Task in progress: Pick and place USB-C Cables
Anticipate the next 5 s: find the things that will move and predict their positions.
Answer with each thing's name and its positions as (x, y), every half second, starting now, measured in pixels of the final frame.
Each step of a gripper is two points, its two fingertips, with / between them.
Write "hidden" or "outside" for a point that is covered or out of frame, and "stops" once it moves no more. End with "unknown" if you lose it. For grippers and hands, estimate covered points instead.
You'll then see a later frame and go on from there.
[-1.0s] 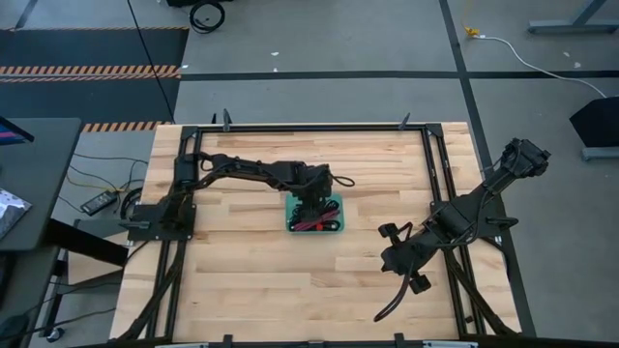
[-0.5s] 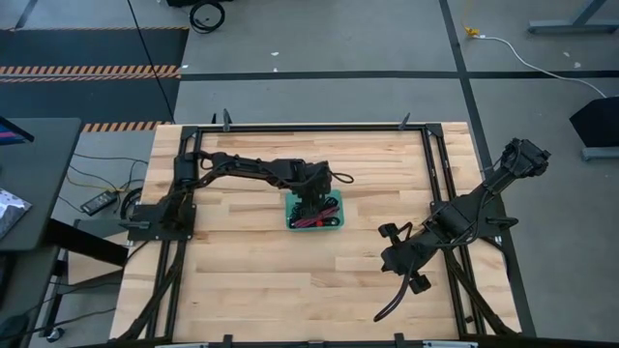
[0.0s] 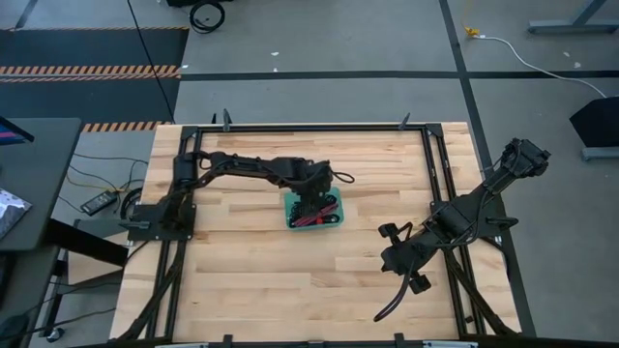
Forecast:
robot's left gripper: (314, 192)/(314, 196) (320, 181)/(320, 184) (271, 217)/(271, 217) (275, 200)/(275, 200) (290, 197)/(290, 198) (265, 194)/(266, 195) (289, 183)/(289, 183) (255, 193)/(255, 193) (245, 200)/(245, 200) (245, 205)/(245, 205) (246, 208)/(246, 208)
robot's right gripper: (383, 271)/(383, 271) (381, 264)/(381, 263) (385, 265)/(385, 264) (381, 262)/(381, 262) (381, 263)/(381, 262) (379, 259)/(379, 259) (353, 215)/(353, 215) (381, 198)/(381, 198) (386, 206)/(386, 206) (384, 216)/(384, 216) (383, 212)/(383, 211)

